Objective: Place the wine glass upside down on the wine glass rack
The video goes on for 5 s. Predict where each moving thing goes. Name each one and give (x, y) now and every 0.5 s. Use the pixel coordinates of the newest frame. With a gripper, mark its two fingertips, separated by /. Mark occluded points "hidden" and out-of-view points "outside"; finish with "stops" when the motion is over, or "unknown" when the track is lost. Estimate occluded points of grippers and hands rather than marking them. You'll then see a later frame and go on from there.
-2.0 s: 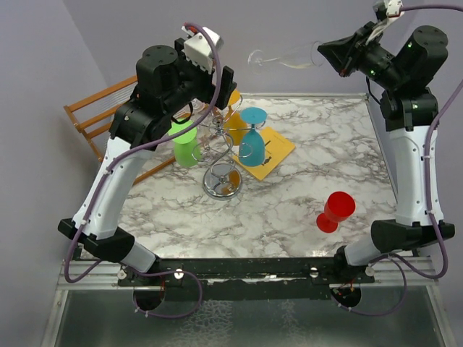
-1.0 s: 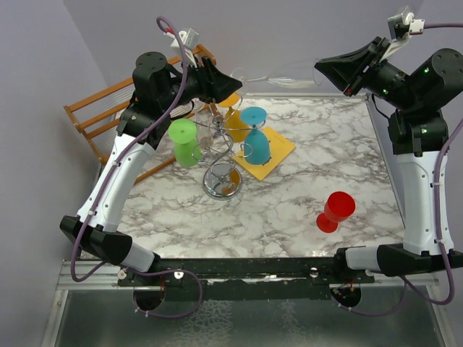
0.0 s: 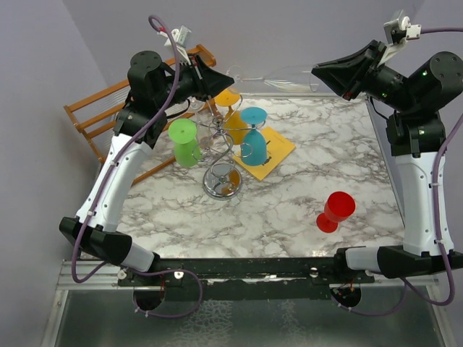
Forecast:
clear wine glass: (278, 80) (264, 82) (260, 98) (272, 135) (276, 160) (266, 165) (253, 162) (242, 166) (240, 170) (238, 175) (241, 176)
robot's left gripper: (231, 78)/(232, 78) (215, 75)/(216, 75) (200, 71)/(201, 71) (233, 102)/(233, 102) (257, 121)/(257, 122) (257, 132)/(257, 133) (250, 132)/(250, 133) (242, 133)/(242, 134) (237, 136)/(237, 137) (237, 141)/(237, 142) (240, 145)/(239, 146)
robot's right gripper: (313, 68)/(315, 65) (310, 74)/(317, 63) (318, 79)/(333, 66) (312, 118)/(331, 107) (309, 136)/(331, 124) (310, 138)/(333, 126) stops

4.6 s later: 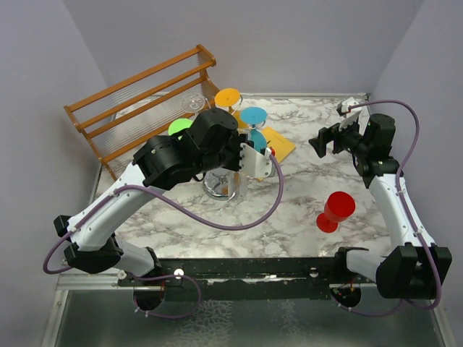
clear wine glass: (238, 176) (242, 176) (247, 176) (250, 178) (249, 178) (245, 175) (244, 175) (243, 170) stops
robot's left gripper: (237, 143)/(237, 144) (241, 146)/(241, 147) (246, 143)/(246, 144) (248, 146)/(248, 148) (249, 147)/(249, 150) (251, 148)/(251, 154) (253, 147)/(252, 156) (253, 147)/(253, 161) (248, 145)/(246, 172) (234, 138)/(235, 173) (233, 137)/(234, 172)
robot's right gripper: (310, 140)/(332, 127) (309, 140)/(331, 127) (309, 140)/(331, 127) (310, 141)/(331, 128) (310, 141)/(331, 128) (310, 141)/(331, 128) (310, 141)/(331, 128) (310, 141)/(332, 128) (318, 141)/(340, 125) (330, 168)/(352, 149) (337, 201)/(354, 187)

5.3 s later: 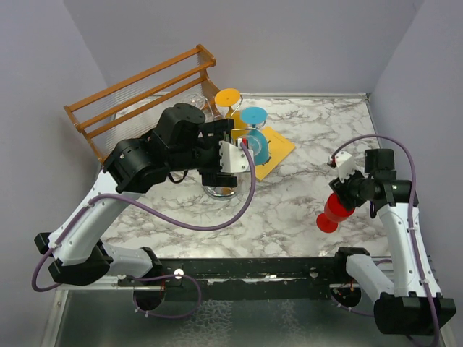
red wine glass: (336, 211) (330, 194) (328, 126) (321, 75) (306, 75) (303, 81) (301, 84) (296, 88) (285, 89) (262, 109) (234, 165)
robot's left gripper: (232, 137)/(234, 172) (232, 135)/(235, 171) (217, 93)/(235, 122) (220, 76)/(241, 91) (236, 70)/(256, 80) (256, 80)/(268, 84) (264, 82)/(266, 83) (260, 80)/(261, 80) (247, 73)/(248, 73) (228, 76)/(228, 76) (212, 128)/(212, 129)
robot's right gripper: (339, 201)/(350, 193) (338, 181)/(339, 180) (343, 106)/(345, 104) (341, 62)/(342, 61) (328, 62)/(329, 61) (324, 68)/(325, 67) (323, 71)/(324, 70) (317, 82)/(320, 77) (312, 96)/(325, 77) (318, 110)/(338, 85) (311, 129)/(327, 106)

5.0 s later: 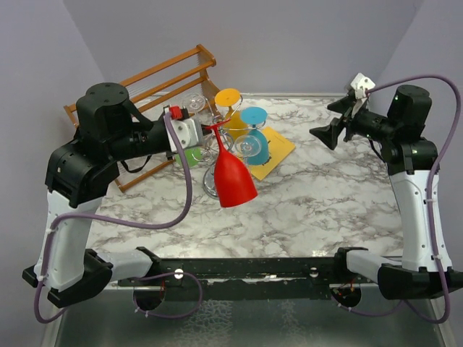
red wine glass: (231, 170) (216, 180) (218, 178) (218, 175) (213, 170) (207, 167) (202, 171) (198, 175) (198, 176) (201, 179) (204, 181)
robot's left gripper: (212, 129)/(212, 130) (210, 145)/(210, 146) (215, 144)/(215, 145) (216, 142)/(216, 143) (211, 138)/(211, 139) (206, 134)/(206, 135) (201, 139)/(201, 140) (199, 143)/(198, 144) (198, 143)/(198, 144) (204, 148)/(204, 149) (207, 150)/(207, 152)
robot's right gripper: (310, 129)/(327, 107) (300, 155)/(312, 134) (299, 158)/(310, 137) stops

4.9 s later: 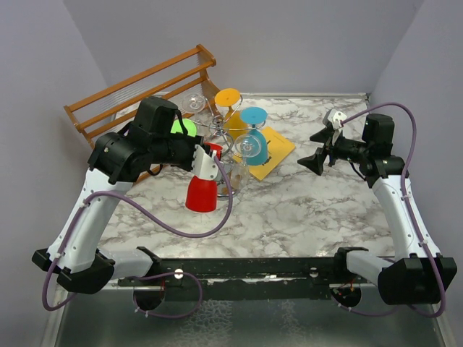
red wine glass: (204, 181) (205, 178) (207, 176) (208, 176) (207, 174) (208, 171) stops
robot's left gripper: (207, 150)/(207, 151) (209, 152)/(208, 156) (211, 153)/(209, 159) (212, 154)/(210, 160) (212, 153)/(210, 162) (215, 155)/(211, 169) (216, 154)/(211, 176) (219, 150)/(211, 184) (219, 150)/(213, 186) (175, 119)/(194, 155) (97, 116)/(136, 121)
robot's right gripper: (298, 160)/(310, 138) (298, 160)/(310, 138) (298, 161)/(310, 139) (298, 161)/(309, 139) (298, 161)/(310, 139) (298, 161)/(310, 139) (298, 161)/(310, 139) (298, 161)/(310, 139) (299, 161)/(311, 139) (308, 137)/(329, 120) (323, 117)/(351, 107)

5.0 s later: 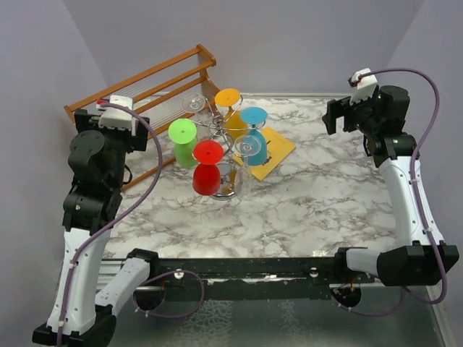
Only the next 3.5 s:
robot's left gripper: (97, 116)/(137, 120) (88, 129)/(126, 126) (91, 135)/(128, 132) (84, 139)/(122, 134) (90, 140)/(127, 136) stops
robot's right gripper: (323, 117)/(351, 107) (335, 115)/(368, 104) (340, 120)/(375, 109) (345, 128)/(381, 118) (342, 134)/(376, 123) (340, 137)/(373, 125) stops

